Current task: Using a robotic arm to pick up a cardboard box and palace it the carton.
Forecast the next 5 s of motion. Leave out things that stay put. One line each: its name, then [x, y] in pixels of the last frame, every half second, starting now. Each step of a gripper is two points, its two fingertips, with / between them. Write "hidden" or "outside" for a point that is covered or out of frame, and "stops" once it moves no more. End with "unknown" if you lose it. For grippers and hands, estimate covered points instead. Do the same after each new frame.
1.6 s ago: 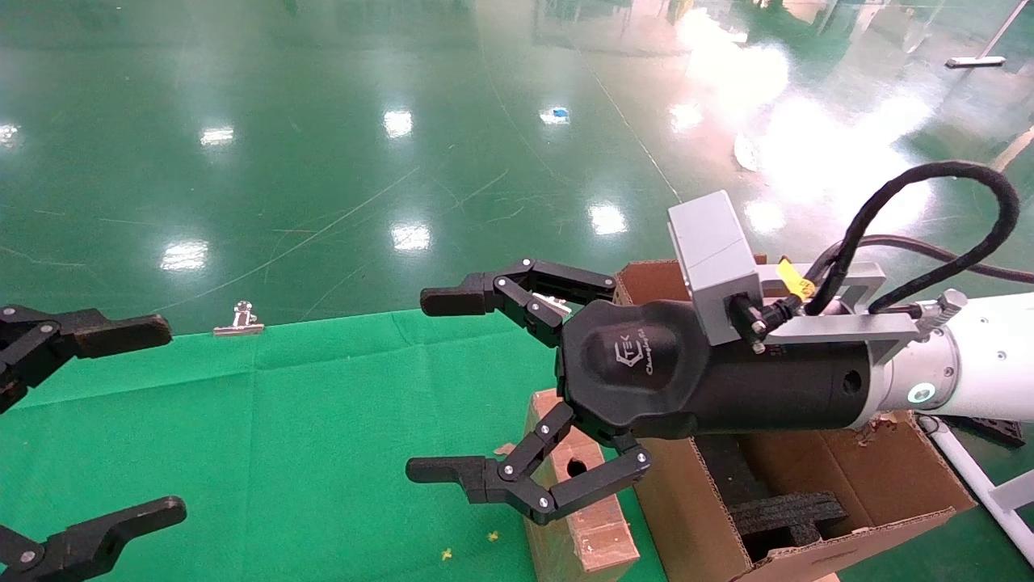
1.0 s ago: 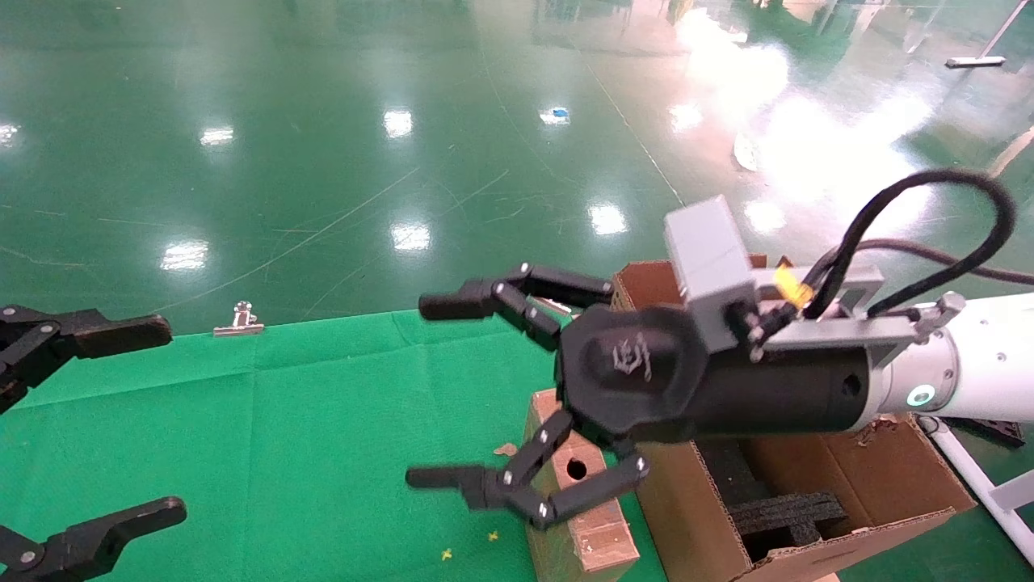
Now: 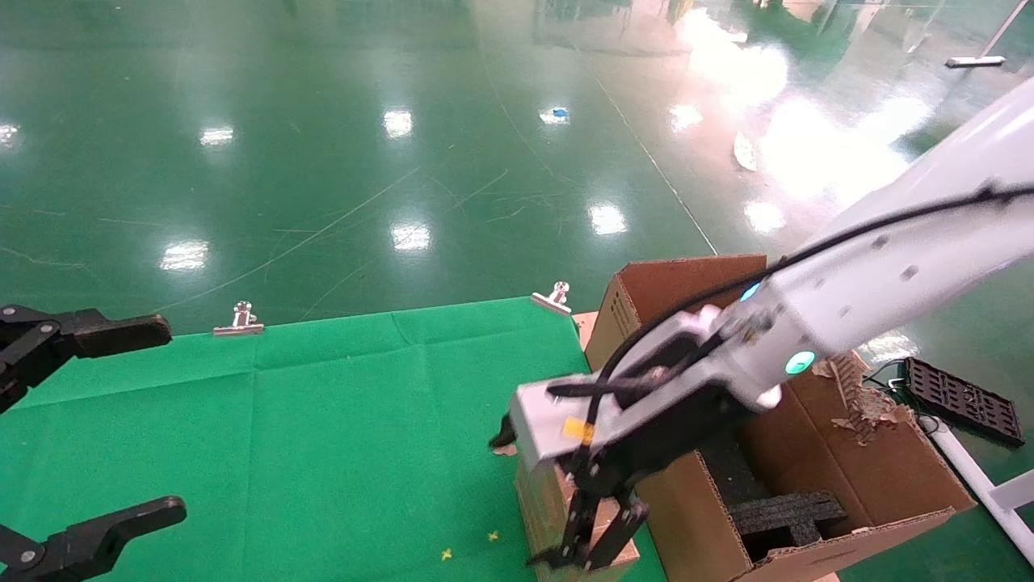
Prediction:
small brown cardboard box: [572, 500] [572, 500] [572, 500] [572, 500] [572, 500] [574, 499] [583, 495] [566, 458] [549, 420] [642, 413] [735, 405]
robot's right gripper: [513, 563]/[482, 466] [595, 496]/[560, 413] [618, 529]/[579, 446] [601, 522]/[589, 438] [547, 500]/[587, 441] [538, 534]/[581, 477] [555, 536]/[592, 479] [569, 529]/[593, 488] [546, 403]/[559, 387] [695, 196]/[706, 189] [811, 306]/[823, 301]

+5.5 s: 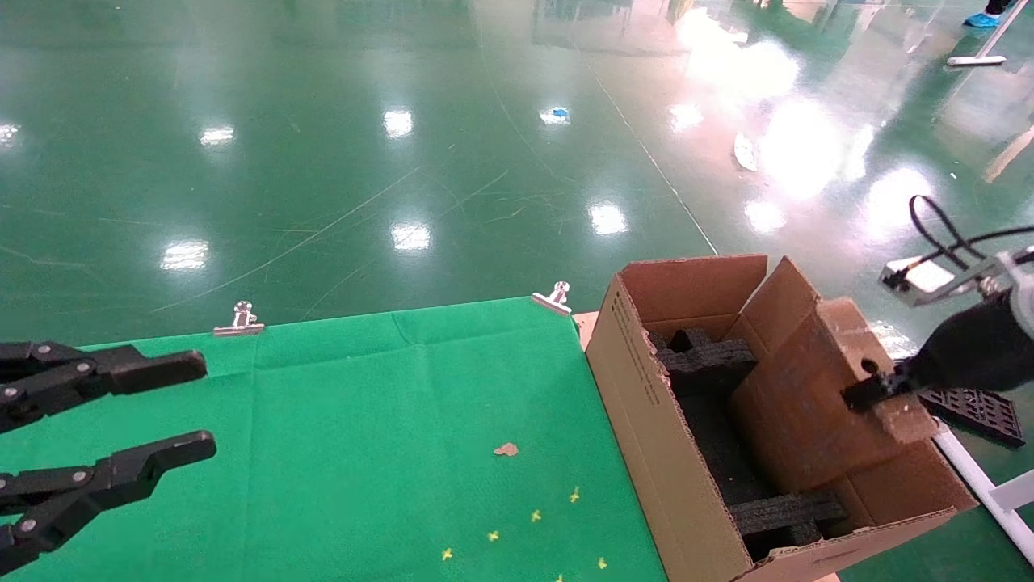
small brown cardboard box: [827, 398] [804, 410] [784, 420] [778, 419] [782, 428] [762, 438] [751, 441] stops
robot's right gripper: [826, 387]/[837, 384] [806, 419]/[817, 417] [770, 430]/[779, 428] [768, 430]/[778, 426] [771, 422]/[791, 415] [756, 380]/[793, 367] [745, 255]/[792, 232] [686, 244]/[728, 210] [568, 286]/[600, 245] [472, 332]/[499, 272] [409, 390]/[429, 293]

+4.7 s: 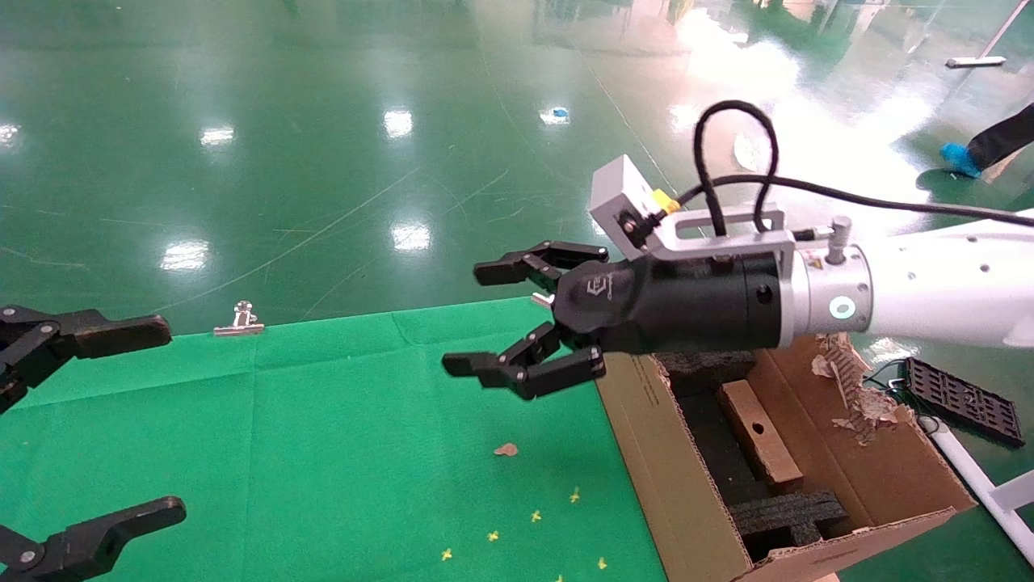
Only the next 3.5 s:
robot's right gripper: [442, 352]/[466, 280] [398, 422]/[413, 303] [397, 467]/[407, 317] [395, 460]/[406, 315] stops

